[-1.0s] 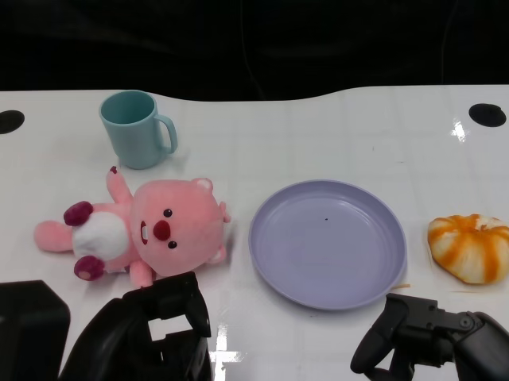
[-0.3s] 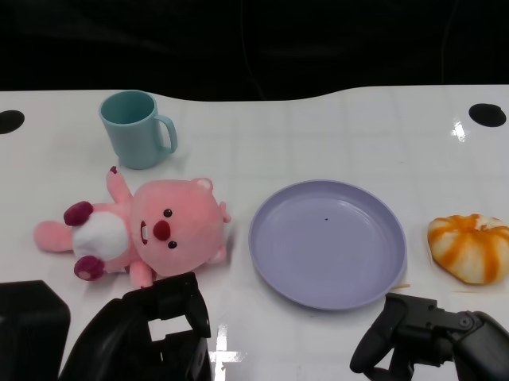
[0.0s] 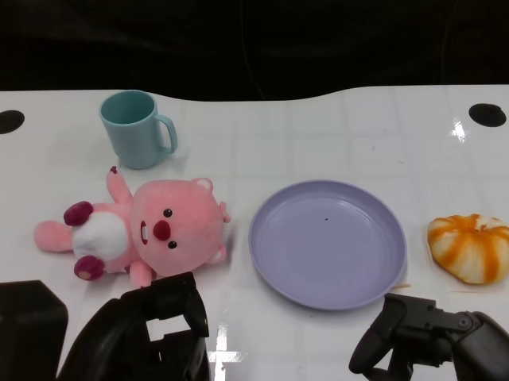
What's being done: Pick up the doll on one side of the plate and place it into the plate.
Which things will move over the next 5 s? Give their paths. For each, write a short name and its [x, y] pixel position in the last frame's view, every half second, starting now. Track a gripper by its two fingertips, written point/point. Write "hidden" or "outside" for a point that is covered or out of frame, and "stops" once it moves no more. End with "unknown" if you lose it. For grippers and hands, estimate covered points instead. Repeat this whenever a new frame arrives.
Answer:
pink plush doll: [143, 229] [143, 229] [143, 229] [143, 229] [143, 229] [143, 229] [144, 223] [145, 220] [148, 227] [159, 226] [198, 211]
left gripper: [202, 341]/[206, 336] [200, 311]/[219, 276] [178, 298]/[177, 204] [151, 283]/[152, 186] [123, 268]/[128, 167] [121, 264]/[137, 181] [125, 260]/[135, 192] [131, 252]/[133, 200] [134, 257]/[131, 206] [145, 251]/[142, 200] [182, 234]/[181, 183]
right gripper: [364, 371]/[352, 370] [356, 374]/[344, 372] [349, 375]/[337, 375] [348, 374]/[336, 373] [347, 373]/[335, 371] [347, 374]/[334, 372] [348, 377]/[335, 375] [350, 379]/[337, 379] [349, 379]/[337, 379] [348, 379]/[335, 377] [345, 378]/[332, 376]

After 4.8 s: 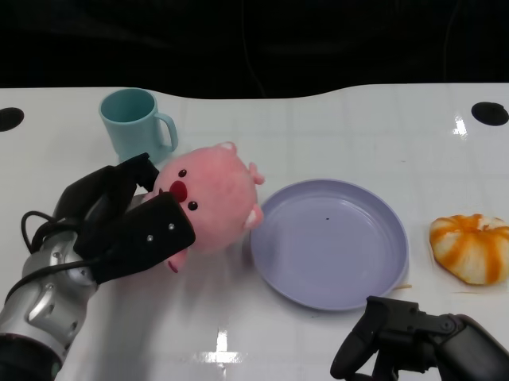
pink plush doll: [171, 214] [238, 207] [304, 200] [333, 214] [324, 224] [317, 223] stops
left gripper: [157, 237]/[155, 187] [220, 231]/[221, 179] [282, 225]/[286, 171] [302, 238]/[318, 178] [299, 250]/[322, 162] [290, 253]/[310, 151] [274, 258]/[290, 159] [236, 241]/[262, 205] [201, 292]/[217, 284] [204, 331]/[211, 327] [212, 349]/[214, 346]
right gripper: [347, 377]/[333, 375] [343, 378]/[330, 377] [340, 379]/[327, 379] [339, 379]/[326, 379] [342, 379]/[329, 379] [346, 379]/[332, 378] [348, 379]/[334, 377] [348, 379]/[334, 376] [348, 379]/[334, 376] [353, 379]/[340, 377] [358, 379]/[344, 377]

